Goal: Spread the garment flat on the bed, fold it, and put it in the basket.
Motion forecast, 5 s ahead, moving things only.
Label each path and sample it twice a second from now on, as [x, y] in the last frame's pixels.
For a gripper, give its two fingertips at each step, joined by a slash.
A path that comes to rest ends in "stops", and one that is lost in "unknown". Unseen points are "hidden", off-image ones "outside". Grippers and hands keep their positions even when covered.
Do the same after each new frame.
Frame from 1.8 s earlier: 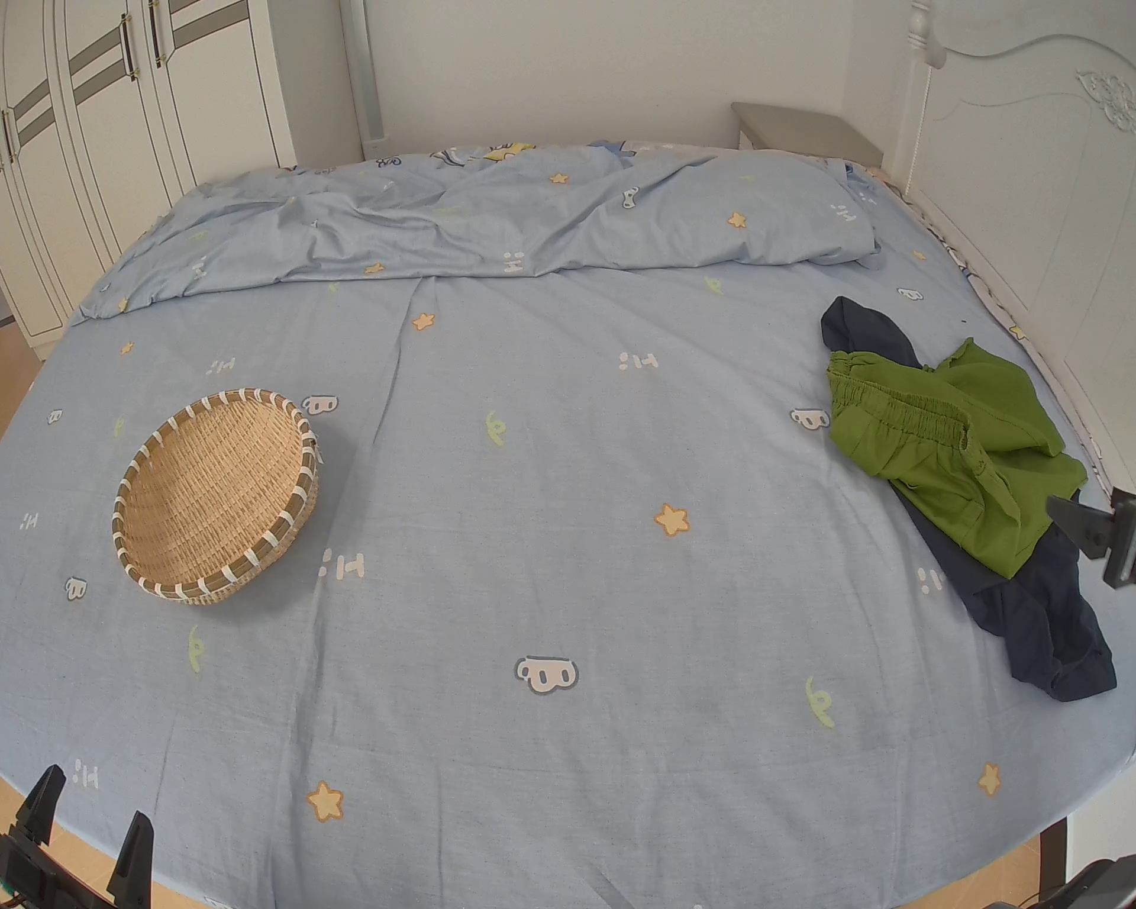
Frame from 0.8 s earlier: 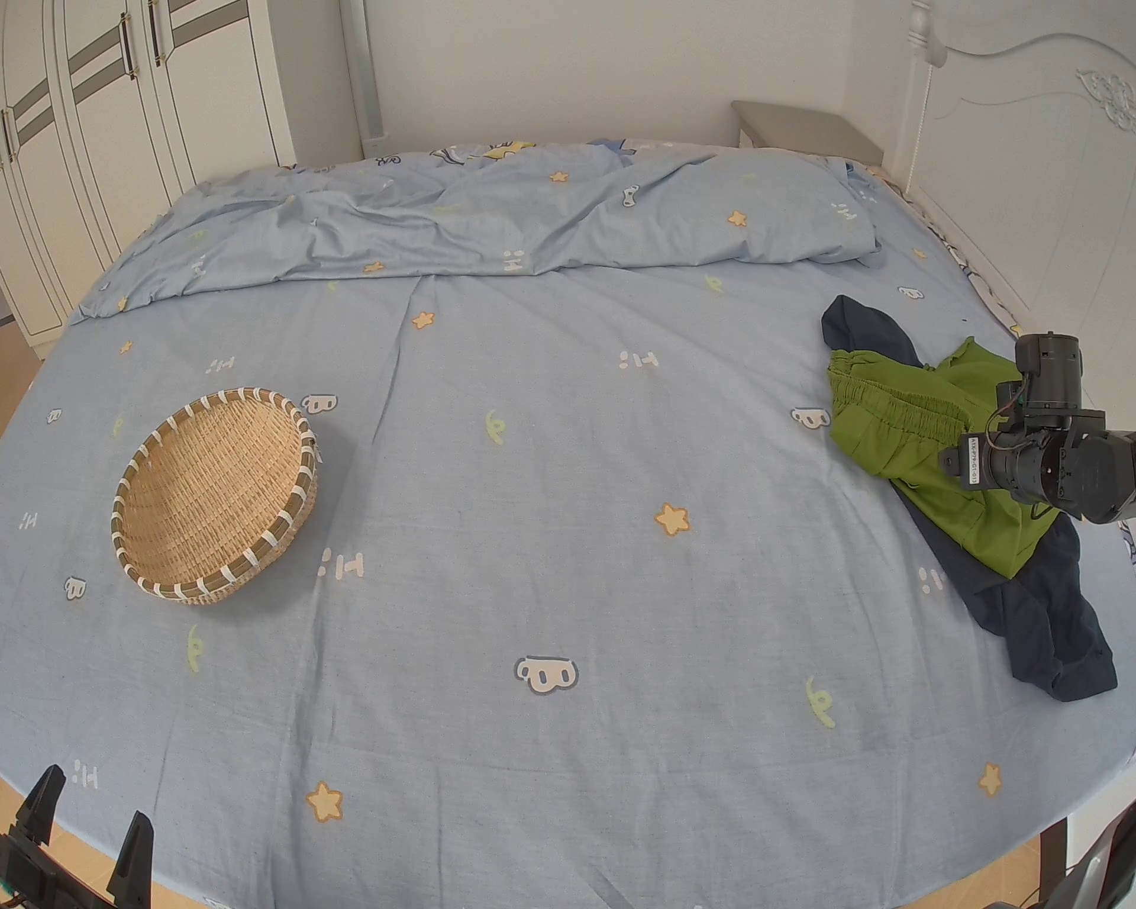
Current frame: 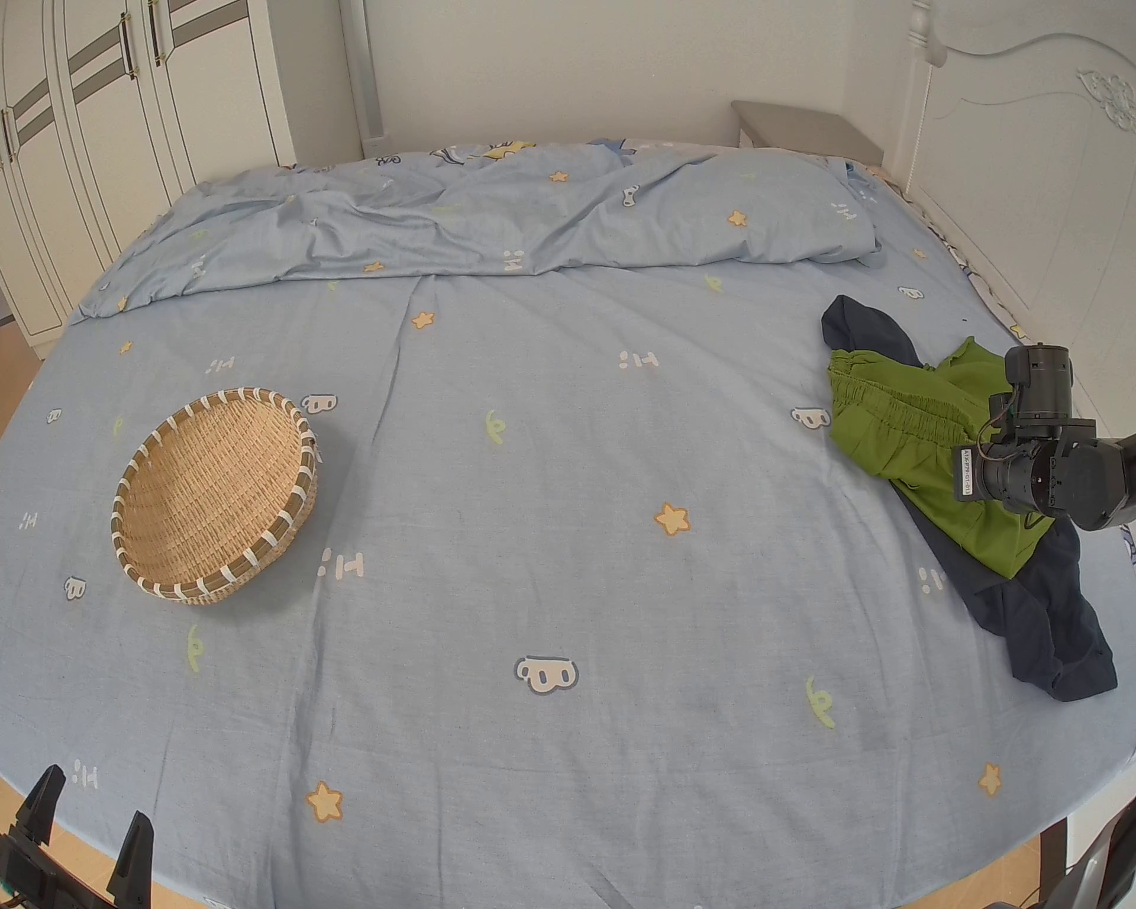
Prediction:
green drawstring shorts: [959, 444] [948, 433] [912, 380] [761, 491] [670, 593] [667, 646] stops
robot's left gripper: [55, 762]/[136, 810] [55, 762]/[136, 810] [55, 762]/[136, 810] [55, 762]/[136, 810] [55, 762]/[136, 810] [55, 762]/[136, 810] [55, 762]/[137, 811] [13, 731]/[82, 772] [65, 655]/[74, 730] [300, 731]/[348, 754] [370, 800]/[423, 816]
robot's right gripper: [965, 466]/[973, 465] [942, 437]/[951, 436] [872, 309]/[883, 313] [683, 245]/[701, 254] [387, 523]/[546, 518] [526, 477]/[681, 488] [916, 450]/[952, 507] [982, 503]/[1003, 557] [972, 527]/[996, 568] [955, 579]/[985, 599] [946, 603]/[980, 614]

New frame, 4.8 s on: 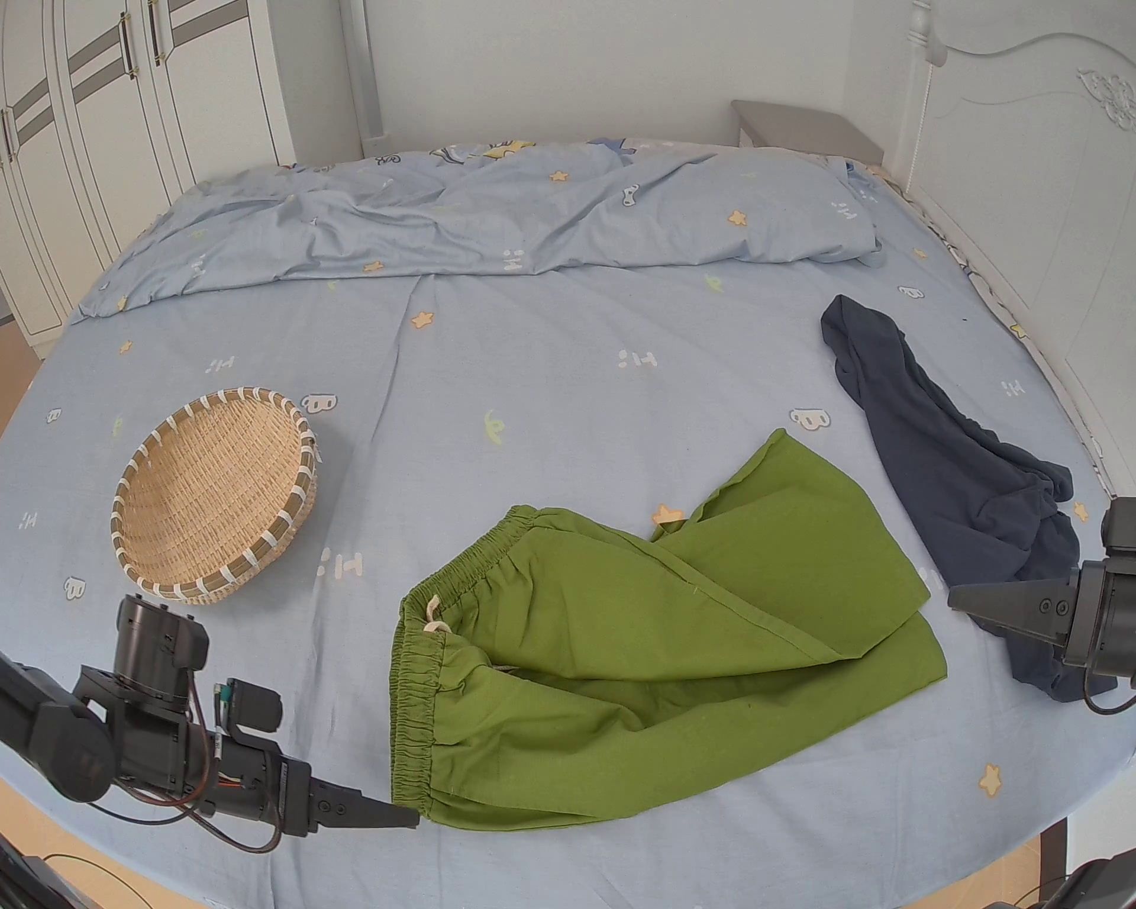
green drawstring shorts: [667, 646] [667, 646] [664, 646] [656, 647] [625, 650] [612, 652] stops
robot's left gripper: [356, 788]/[409, 808] [384, 778]/[437, 784] [408, 776]/[449, 774] [395, 770]/[400, 768] [327, 759]/[329, 754] stops
robot's right gripper: [947, 599]/[980, 612] [946, 604]/[979, 614] [946, 602]/[979, 613] [943, 607]/[976, 617] [902, 686]/[949, 685] [882, 730]/[917, 724] [871, 732]/[894, 736] [860, 739]/[883, 746] [854, 729]/[874, 737] [855, 722]/[873, 733] [869, 728]/[870, 729]

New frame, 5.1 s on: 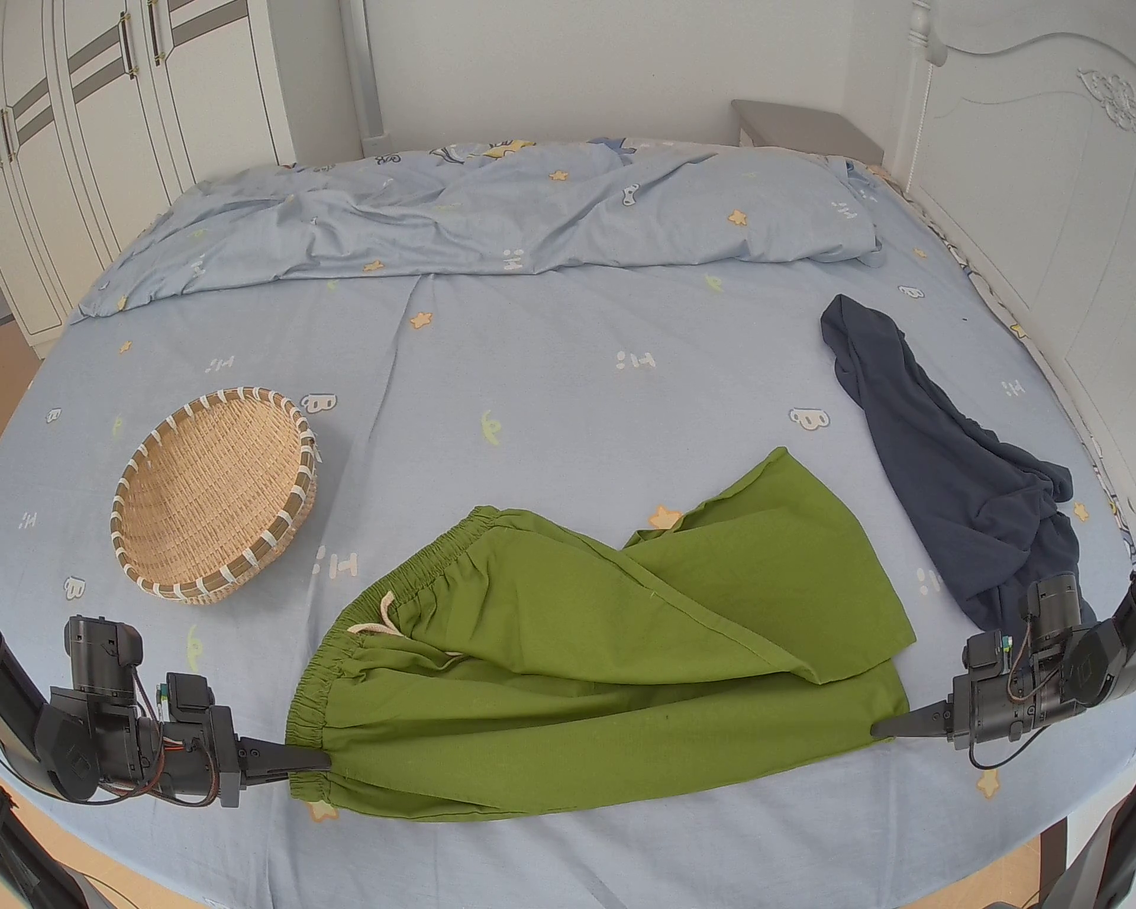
green drawstring shorts: [612, 653] [617, 671] [612, 700] [607, 721] stops
robot's left gripper: [318, 756]/[320, 752] [320, 775]/[322, 771] [312, 812]/[316, 809] [306, 839]/[311, 837] [301, 849]/[317, 843] [267, 828]/[313, 812] [252, 610]/[297, 585] [335, 487]/[398, 471] [372, 523]/[435, 510] [416, 549]/[479, 541] [449, 553]/[456, 552]
robot's right gripper: [870, 730]/[872, 731] [893, 747]/[895, 748] [906, 785]/[909, 786] [905, 827]/[907, 827] [899, 829]/[908, 829] [889, 812]/[924, 808] [931, 653]/[965, 643] [913, 514]/[946, 502] [896, 518]/[930, 503] [891, 523]/[925, 508] [886, 527]/[921, 512]

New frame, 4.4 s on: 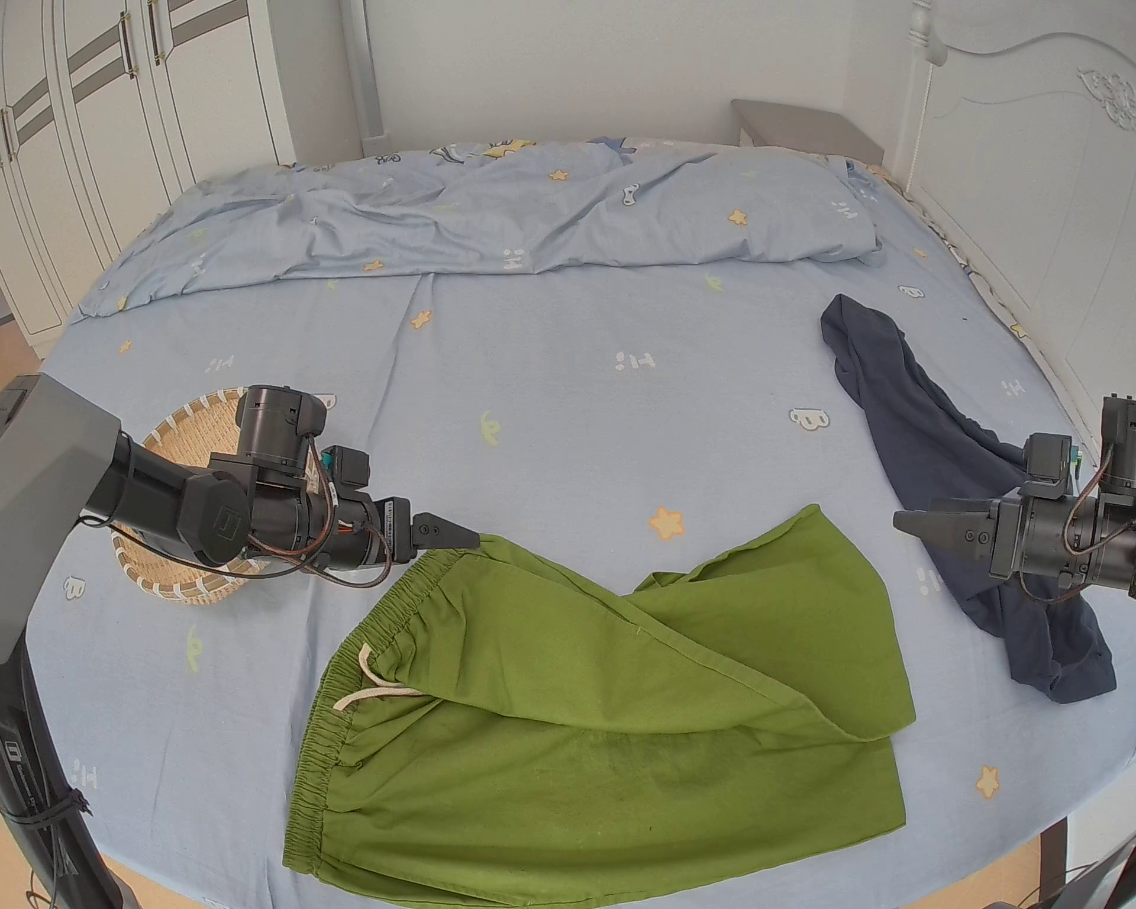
green drawstring shorts: [607, 724] [607, 725] [605, 721] [595, 700] [590, 694] [588, 692] [588, 692] [588, 692] [588, 691] [589, 689] [595, 671]
robot's left gripper: [409, 544]/[472, 535] [441, 554]/[464, 551] [439, 544]/[445, 543] [382, 487]/[388, 485] [377, 476]/[383, 474] [373, 472]/[378, 470] [371, 472]/[376, 470] [371, 474]/[377, 472] [371, 475]/[376, 473] [367, 482]/[373, 481] [342, 469]/[347, 466]
robot's right gripper: [892, 522]/[926, 507] [887, 525]/[922, 510] [883, 529]/[918, 514] [882, 529]/[918, 515] [893, 558]/[930, 553] [882, 604]/[919, 597] [861, 628]/[899, 619] [860, 629]/[888, 620] [879, 620]/[882, 619] [891, 590]/[894, 589] [918, 480]/[920, 480]

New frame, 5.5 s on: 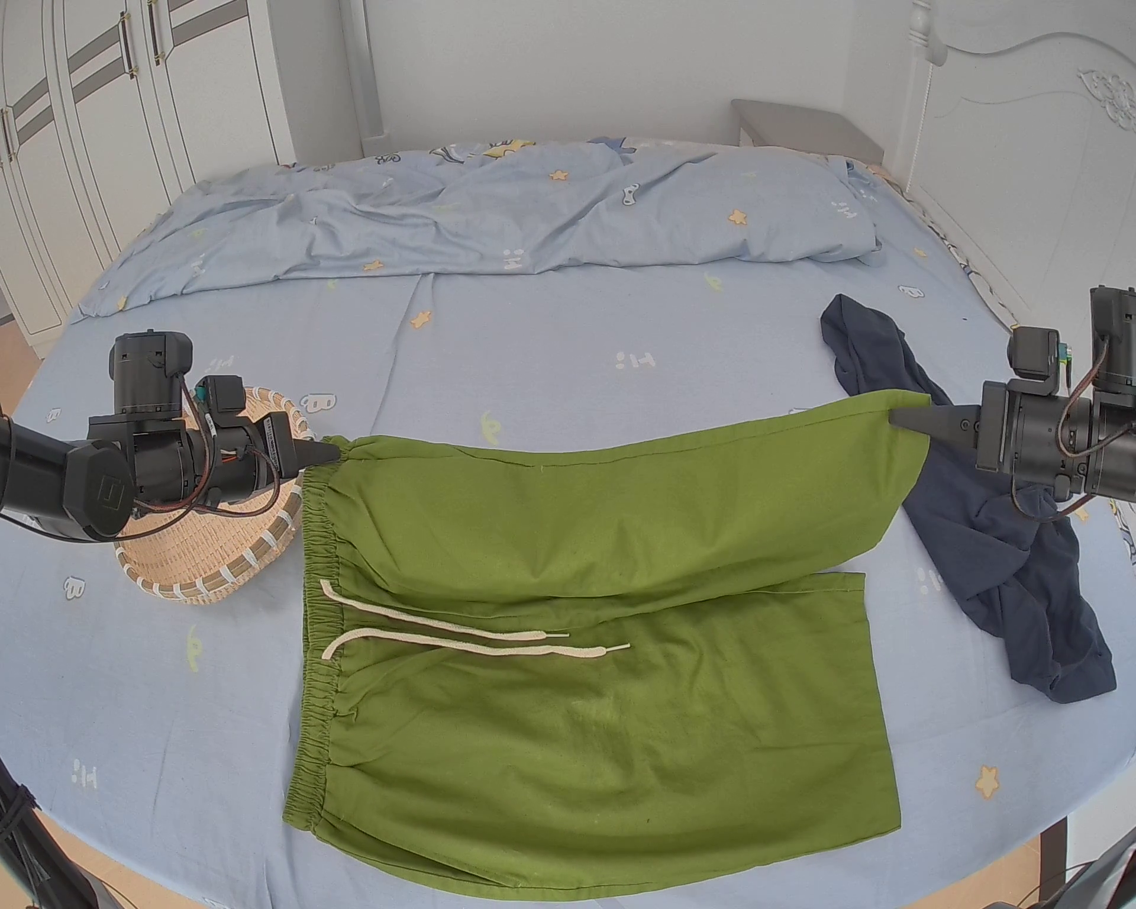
green drawstring shorts: [602, 646] [605, 632] [605, 620] [606, 621] [607, 623] [605, 643] stops
robot's left gripper: [325, 449]/[330, 446] [321, 431]/[327, 428] [321, 419]/[326, 417] [334, 418]/[338, 417] [337, 423]/[342, 422] [328, 429]/[362, 418] [340, 415]/[397, 395] [320, 527]/[368, 482] [282, 742]/[325, 703] [290, 767]/[334, 730] [297, 773]/[343, 739]
robot's right gripper: [887, 418]/[890, 419] [858, 363]/[862, 364] [824, 348]/[828, 349] [824, 356]/[828, 357] [812, 372]/[816, 372] [785, 378]/[832, 386] [797, 373]/[848, 387] [851, 500]/[900, 518] [895, 643]/[940, 649] stops

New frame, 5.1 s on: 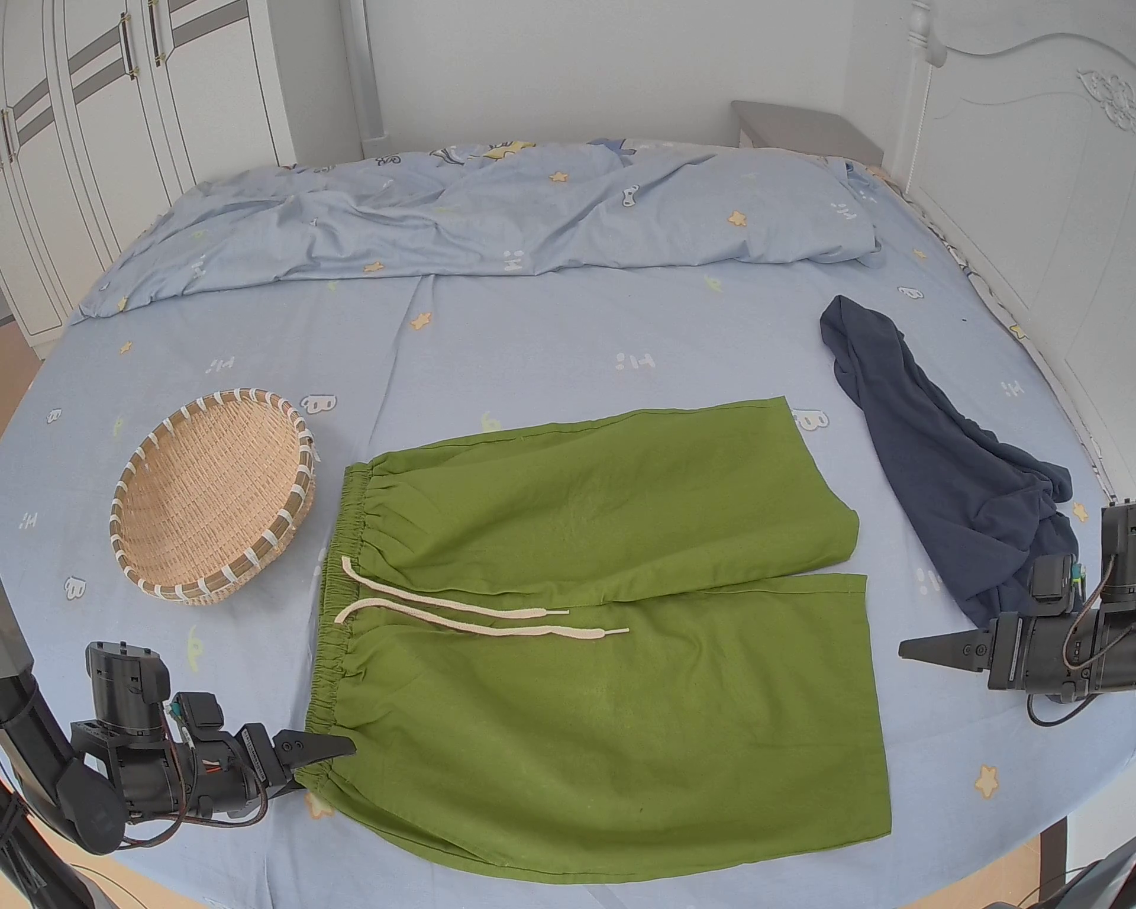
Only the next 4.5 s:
robot's left gripper: [298, 775]/[344, 741] [302, 764]/[347, 730] [319, 754]/[323, 750] [308, 766]/[313, 763] [306, 770]/[310, 767] [306, 771]/[311, 769] stops
robot's right gripper: [897, 651]/[940, 655] [896, 652]/[939, 656] [894, 654]/[938, 657] [884, 739]/[929, 731] [846, 791]/[892, 769] [828, 853]/[869, 832] [826, 854]/[866, 834] [822, 850]/[860, 834] [864, 827]/[868, 826] [866, 830]/[870, 829]

